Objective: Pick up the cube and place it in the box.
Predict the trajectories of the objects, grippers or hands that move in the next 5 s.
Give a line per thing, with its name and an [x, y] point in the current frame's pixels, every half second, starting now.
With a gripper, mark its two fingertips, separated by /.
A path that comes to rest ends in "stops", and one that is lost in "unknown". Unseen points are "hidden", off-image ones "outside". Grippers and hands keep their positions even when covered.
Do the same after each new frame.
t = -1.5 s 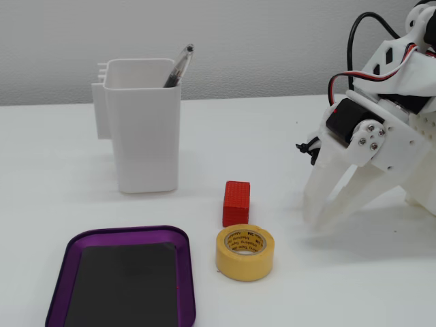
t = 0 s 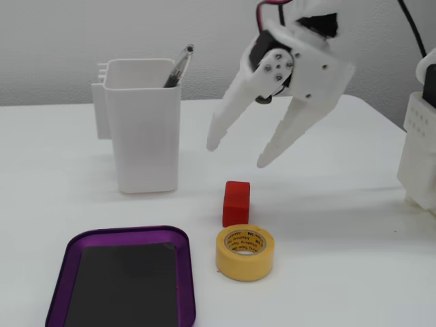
red block: [236, 204] [236, 204] [238, 204] [242, 198] [229, 172] [202, 164] [141, 220] [150, 252] [138, 264] stops
gripper: [249, 124]/[255, 140] [248, 155]/[254, 172] [249, 164]/[255, 181] [247, 167]/[249, 172] [254, 100]/[258, 104] [198, 134]/[201, 139] [154, 204]/[155, 210] [165, 225]/[167, 234] [139, 121]/[142, 134] [259, 3]/[273, 8] [299, 103]/[308, 115]

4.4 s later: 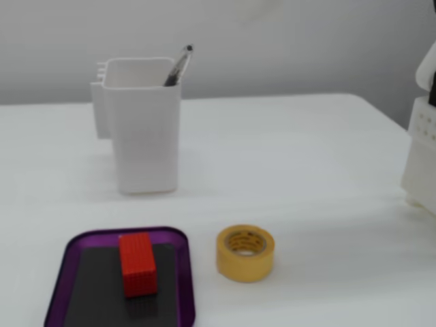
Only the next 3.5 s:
gripper: outside/[242, 0] [300, 90]/[311, 100] [307, 156]/[316, 170] [317, 170]/[317, 171] stops

